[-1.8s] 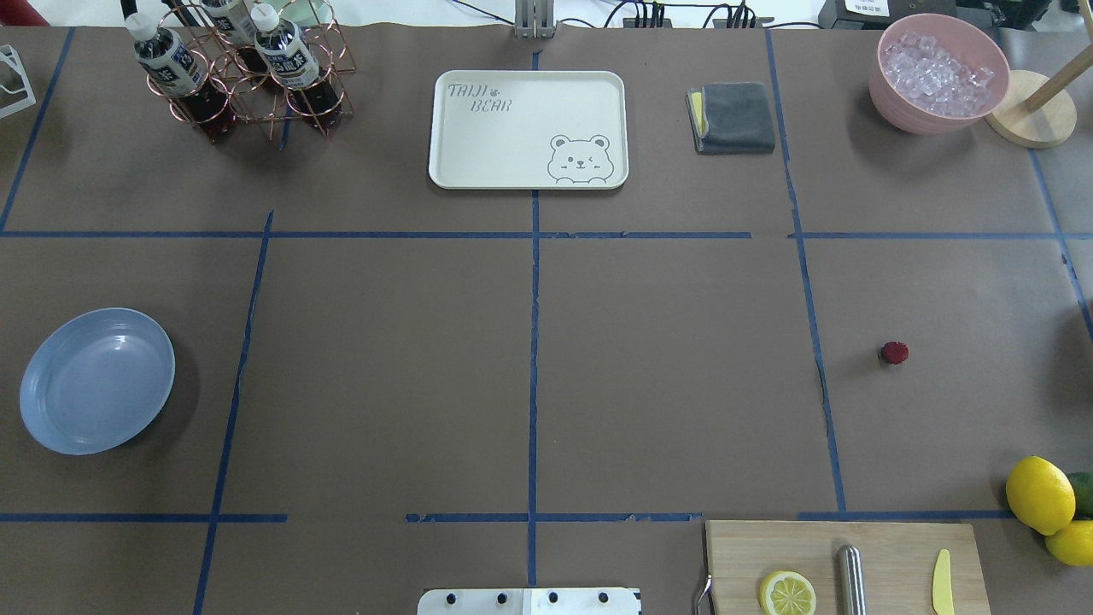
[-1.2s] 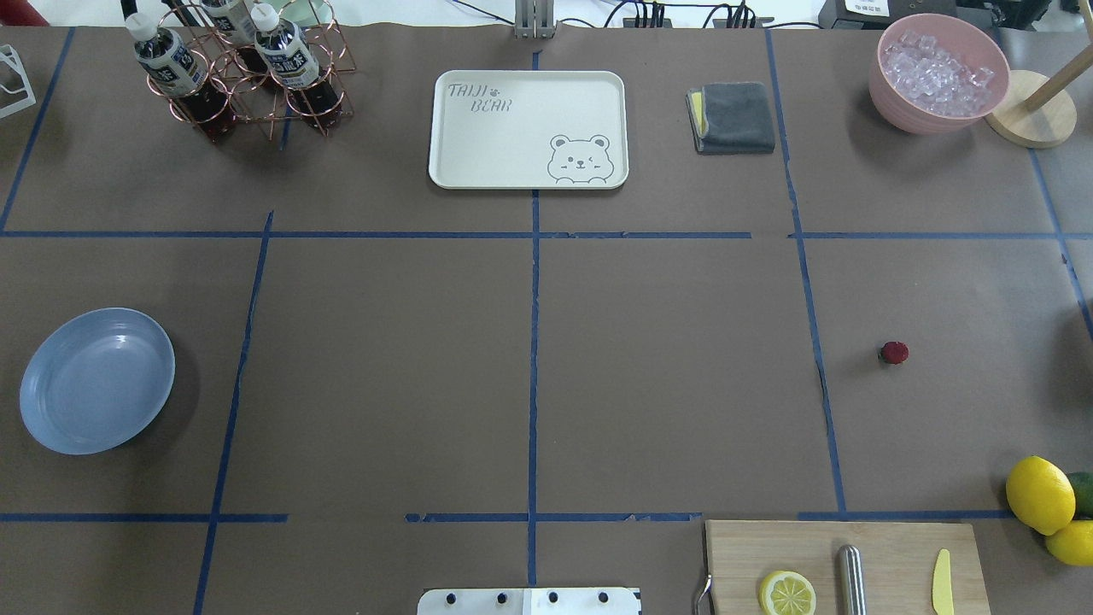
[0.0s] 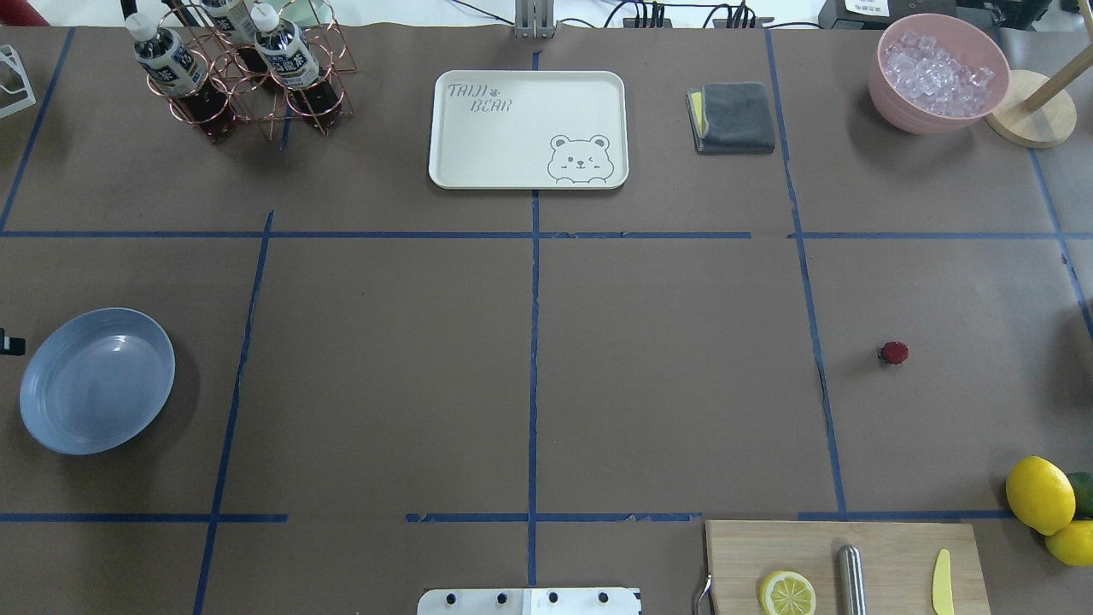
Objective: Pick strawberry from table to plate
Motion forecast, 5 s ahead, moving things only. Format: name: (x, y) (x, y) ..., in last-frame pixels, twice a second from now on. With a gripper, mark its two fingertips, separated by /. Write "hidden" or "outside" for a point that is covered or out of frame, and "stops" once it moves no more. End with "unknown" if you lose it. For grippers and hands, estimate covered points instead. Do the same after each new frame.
blue plate: (97, 381) (97, 381) (97, 381) (93, 383) (86, 387) (79, 377) (192, 314) (332, 268) (454, 292) (536, 331) (532, 341)
robot's left gripper: outside/(18, 350) outside/(41, 362) (8, 377)/(53, 372) (33, 381)/(49, 380) (29, 393)/(35, 393) (6, 376)/(9, 376) (89, 299)/(92, 298) (283, 272)/(286, 270) (420, 295)/(423, 293) (468, 355)/(471, 354) (467, 364)/(471, 363)
robot's right gripper: outside outside outside outside outside outside outside outside (1047, 183)/outside (946, 219)/(1016, 235) (913, 236)/(981, 251)

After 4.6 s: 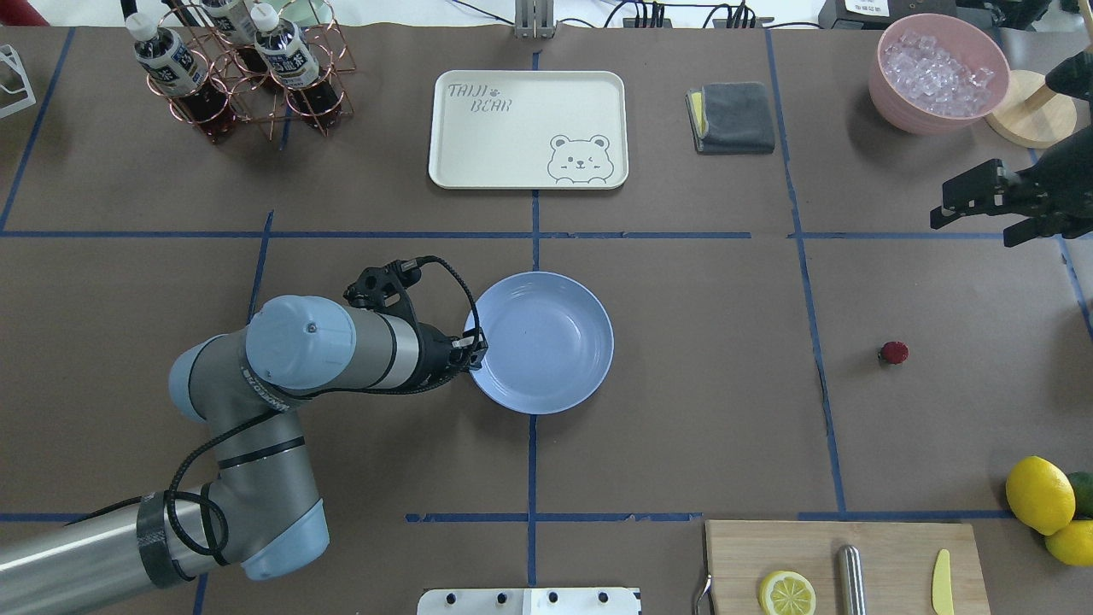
red strawberry: (893, 354) (893, 354) (893, 354) (893, 354) (893, 354) (893, 354) (893, 354) (874, 340) (841, 315) (746, 301) (586, 307)
robot's left gripper: (471, 363)/(474, 362) (464, 359)/(467, 358) (442, 356)/(470, 346) (409, 328)/(467, 305) (383, 293)/(444, 267) (370, 273)/(430, 246) (370, 275)/(431, 248) (370, 277)/(430, 250) (357, 262)/(418, 234) (283, 228)/(349, 209) (146, 200)/(217, 197)
robot's right gripper: (934, 223)/(1003, 239) (913, 236)/(981, 252) (910, 247)/(977, 261) (905, 293)/(972, 302) (893, 334)/(955, 337) (865, 347)/(920, 347) (866, 351)/(915, 351) (879, 352)/(900, 351) (862, 331)/(883, 331) (730, 287)/(755, 288) (568, 307)/(593, 308)

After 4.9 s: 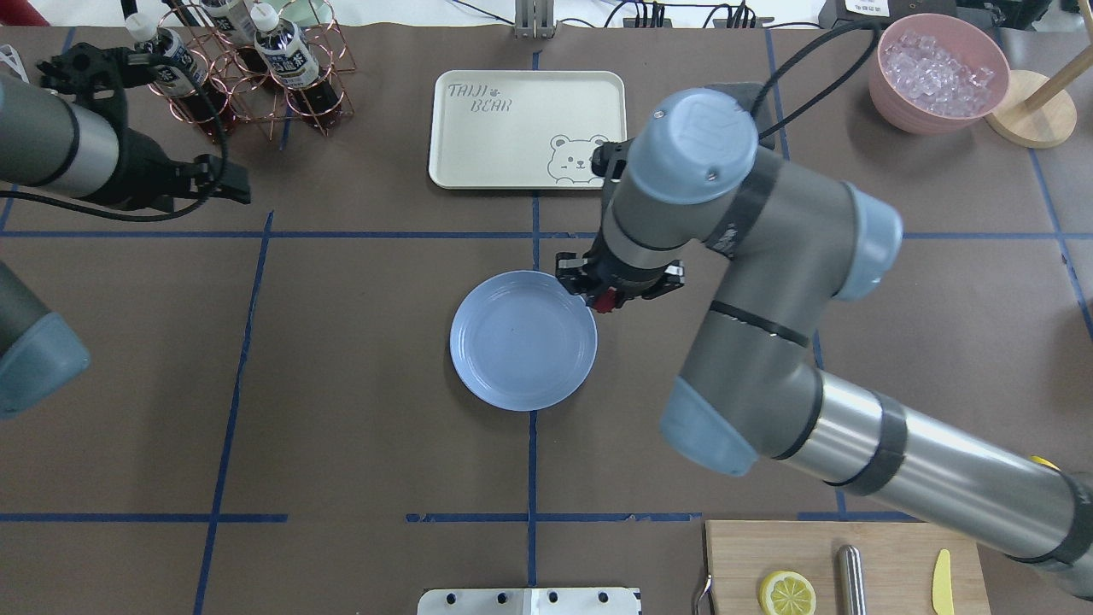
red strawberry: (603, 301) (523, 332) stops
robot's left gripper: (175, 203)/(246, 196) (35, 167)/(112, 177) outside/(40, 167) outside/(1, 172) outside outside outside outside outside stops
robot's right gripper: (593, 300)/(618, 302) (511, 330)/(534, 332) (506, 334)/(530, 335) (495, 289)/(555, 295) (628, 231)/(702, 229) (914, 179)/(986, 166) outside outside outside outside outside

